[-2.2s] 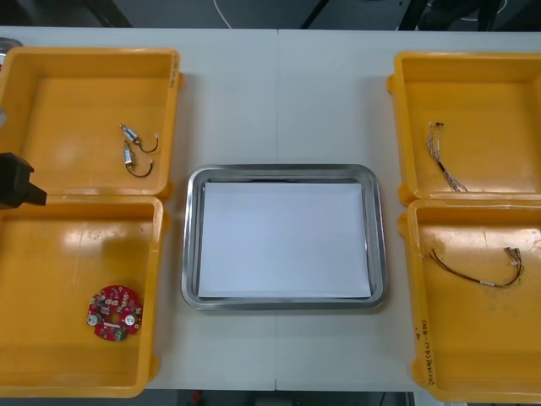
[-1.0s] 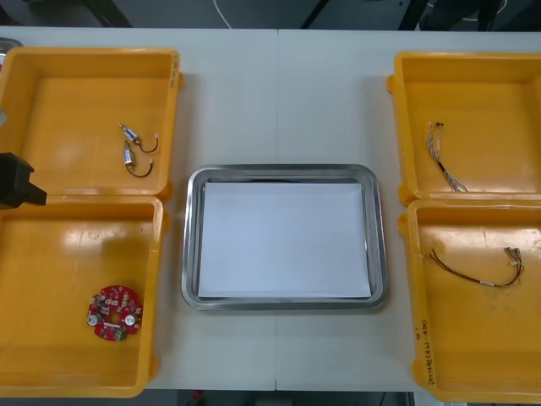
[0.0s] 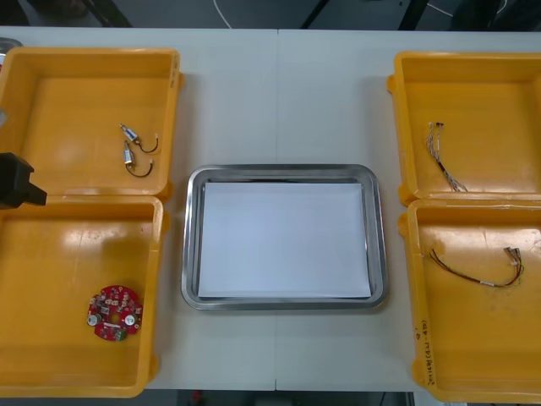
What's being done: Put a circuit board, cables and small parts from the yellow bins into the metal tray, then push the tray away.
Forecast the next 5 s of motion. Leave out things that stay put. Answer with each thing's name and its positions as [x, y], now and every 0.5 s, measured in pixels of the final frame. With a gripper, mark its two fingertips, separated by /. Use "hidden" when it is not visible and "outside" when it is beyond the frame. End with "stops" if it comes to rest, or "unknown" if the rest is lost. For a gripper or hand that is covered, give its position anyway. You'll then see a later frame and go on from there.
robot's left gripper: [42, 202]/[11, 205] [42, 202]/[11, 205] [42, 202]/[11, 205] [42, 202]/[11, 205] [42, 207]/[10, 211] [43, 231]/[12, 234] [47, 272]/[15, 272] [74, 285]/[44, 284] [90, 301]/[62, 295] [97, 313]/[70, 306] [98, 321]/[71, 313]
robot's right gripper: outside outside outside outside outside [533, 249]/outside [514, 252]/outside [500, 253]/[523, 277] [483, 256]/[502, 280] [476, 260]/[490, 286] [473, 268]/[486, 294]

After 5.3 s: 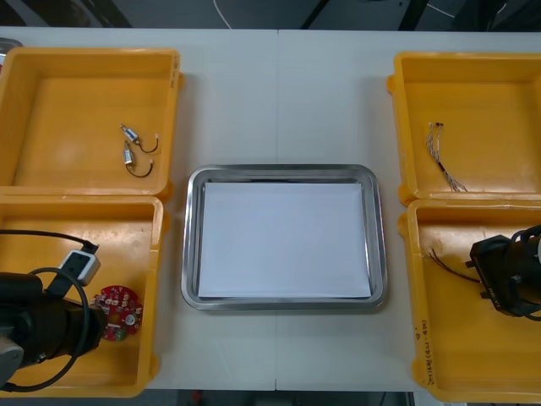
red round circuit board: [115, 313] [115, 313] [115, 313] [115, 313] [115, 311] [99, 288] [116, 257] [150, 228] [204, 241] [229, 251] [234, 259]
multicoloured wire cable: [484, 272] [484, 272] [489, 271] [502, 273] [524, 256] [534, 238] [538, 224] [538, 208] stops
robot's left gripper: [102, 323]/[75, 314] [106, 324]/[79, 315] [106, 325]/[80, 316] [107, 321]/[82, 313] [100, 316]/[92, 313] [81, 295]/[72, 293] [84, 257]/[75, 254] [136, 229]/[129, 223] [190, 242]/[182, 236] [218, 253]/[211, 248] [222, 261]/[215, 257]
robot's right gripper: [469, 268]/[482, 294] [467, 267]/[478, 294] [472, 279]/[473, 280] [497, 284]/[498, 285] [535, 264]/[536, 265] outside outside stops

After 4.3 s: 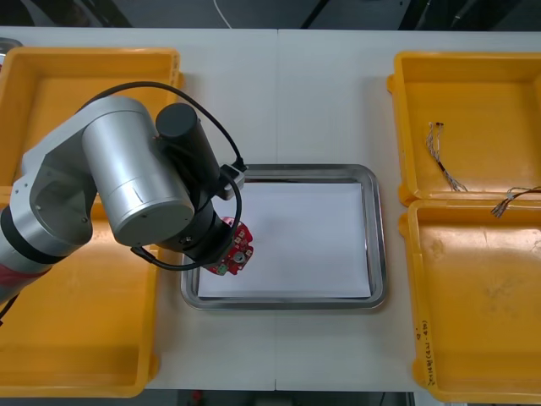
red round circuit board: [225, 246] [234, 258] stops
multicoloured wire cable: [534, 211] [536, 211] [535, 212] [531, 215] [504, 218] [445, 225] [384, 228] [339, 239] [324, 251] [317, 260] [314, 265]
robot's left gripper: [211, 248]/[204, 243] [222, 259]/[215, 255] [223, 264]/[214, 259] [235, 265]/[212, 253] [210, 224]/[182, 216] [155, 183]/[125, 182] [133, 150]/[104, 155] [126, 138]/[99, 147] [125, 140]/[101, 151] [129, 150]/[106, 160] [134, 152]/[111, 161]
robot's right gripper: outside outside outside outside [528, 225]/[529, 225] [454, 225]/[455, 225] [397, 222]/[397, 221] [344, 234]/[344, 234] [319, 250]/[319, 249] [319, 251]/[319, 251] [319, 257]/[319, 257]

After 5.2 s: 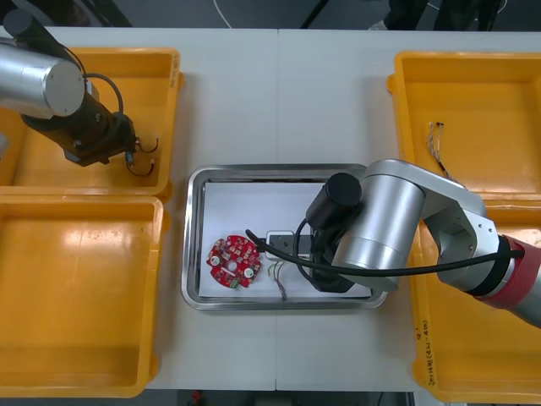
small silver motor with wire: [134, 159] [131, 157] [129, 157] [122, 151] [115, 145] [132, 151] [186, 181] [215, 203] [221, 211] stops
robot's left gripper: [134, 152]/[111, 161] [138, 151]/[115, 160] [130, 155]/[124, 157] [126, 156]/[119, 158] [109, 135]/[101, 137] [134, 143]/[125, 143] [196, 174]/[187, 175] [222, 197]/[215, 197] [227, 205]/[220, 205] [237, 205]/[211, 204] [234, 203]/[208, 202]
robot's right gripper: [318, 260]/[318, 259] [315, 270]/[316, 243] [320, 263]/[322, 235] [342, 221]/[350, 193] [382, 150]/[402, 124] [441, 124]/[467, 102] [477, 125]/[507, 109] [478, 144]/[506, 132] [475, 163]/[501, 154] [467, 155]/[493, 148] [458, 161]/[483, 154]

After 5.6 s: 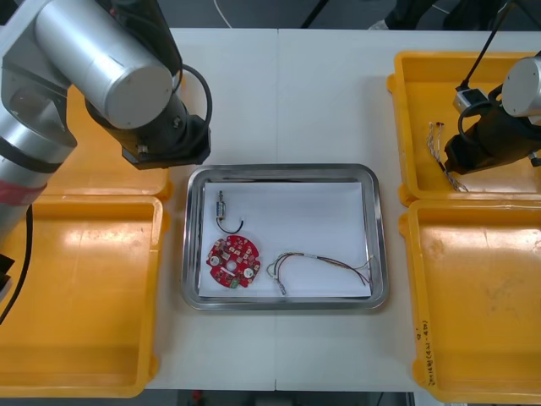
grey and white wire cable: [440, 158] [440, 158] [440, 158] [441, 158] [442, 158] [452, 153] [469, 145] [445, 117] [398, 127] [341, 171] [312, 194]
small silver motor with wire: hidden hidden hidden [136, 138] [136, 138] [136, 138] [136, 138] [136, 138] [136, 138] [135, 135] [127, 126]
robot's left gripper: [199, 162]/[170, 166] [164, 129]/[135, 137] [140, 105]/[114, 119] [132, 102]/[109, 117] [132, 110]/[111, 127] [141, 116]/[121, 132] [142, 128]/[123, 143] [144, 132]/[125, 148] [140, 134]/[130, 142] [139, 135]/[132, 141] [131, 125]/[124, 131]
robot's right gripper: [448, 169]/[473, 164] [438, 171]/[462, 166] [436, 168]/[460, 164] [434, 177]/[458, 173] [444, 175]/[444, 175] [448, 172]/[448, 172] [470, 155]/[470, 155] [450, 123]/[450, 122] [399, 135]/[399, 135] [353, 183]/[353, 182] [318, 199]/[318, 198]

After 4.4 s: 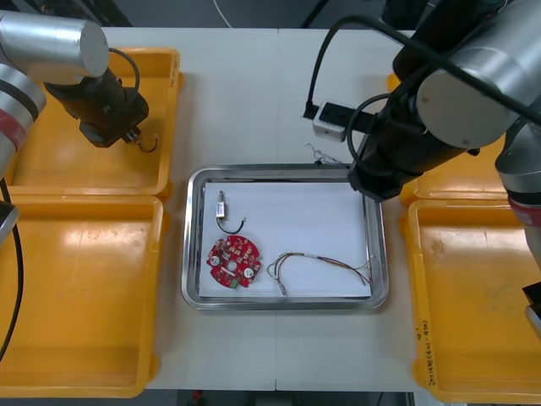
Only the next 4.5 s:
grey and white wire cable: [348, 166] [313, 193] [309, 200] [304, 207] [304, 214] stops
small silver motor with wire: [136, 137] [131, 129] [112, 114] [93, 99] [108, 92] [123, 98] [140, 107] [190, 137] [228, 182] [240, 208]
robot's left gripper: [138, 136]/[132, 141] [134, 130]/[128, 135] [112, 108]/[105, 114] [93, 98]/[84, 103] [112, 88]/[102, 93] [129, 96]/[119, 101] [140, 101]/[131, 105] [195, 131]/[185, 133] [238, 180]/[228, 180] [249, 202]/[240, 202]
robot's right gripper: [360, 174]/[361, 173] [322, 197]/[322, 196] [317, 204]/[317, 203] [318, 210]/[318, 208] [311, 222]/[313, 196] [319, 219]/[322, 193] [346, 200]/[351, 170] [397, 171]/[413, 142] [475, 186]/[500, 165] [520, 213]/outside

